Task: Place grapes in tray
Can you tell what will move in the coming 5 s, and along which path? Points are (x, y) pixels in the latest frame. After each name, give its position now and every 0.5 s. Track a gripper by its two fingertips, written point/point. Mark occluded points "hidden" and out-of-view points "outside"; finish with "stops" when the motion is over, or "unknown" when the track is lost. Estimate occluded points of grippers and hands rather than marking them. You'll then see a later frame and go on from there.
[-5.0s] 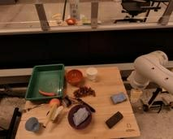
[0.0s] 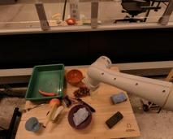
bunch of dark red grapes: (84, 92) (84, 91) (84, 90) (83, 90) (83, 89) (83, 88) (83, 88) (83, 87) (82, 86) (82, 85) (82, 85)
robot's right gripper: (92, 97)/(82, 81) (92, 97)/(82, 81) (91, 97)/(82, 82) (91, 98)/(81, 83) (89, 99)/(81, 85) (89, 98)/(81, 85) (88, 97)/(81, 85) (86, 93)/(84, 89) (87, 88)/(86, 87) (87, 83)/(87, 82) (84, 80)/(84, 79)

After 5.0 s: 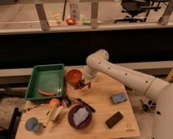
bunch of dark red grapes: (82, 85) (80, 83) (77, 82) (75, 81) (72, 80) (70, 78) (68, 77) (65, 76) (63, 74) (60, 73) (58, 72)
robot's right gripper: (84, 80)/(84, 79) (80, 77)/(79, 75) (76, 74)/(75, 72) (72, 70)/(71, 69) (69, 68)/(68, 66) (67, 66)/(66, 65) (65, 66)/(64, 65) (63, 66)/(62, 65) (62, 66)/(61, 65) (61, 66)/(60, 65) (60, 66)/(59, 65)

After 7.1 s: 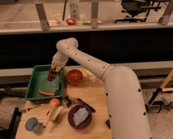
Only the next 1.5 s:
bunch of dark red grapes: (53, 74) (51, 76) (50, 77) (50, 77)
robot's right gripper: (55, 68)/(53, 67) (52, 70)/(51, 69) (51, 70)/(49, 69) (50, 71)/(49, 70)

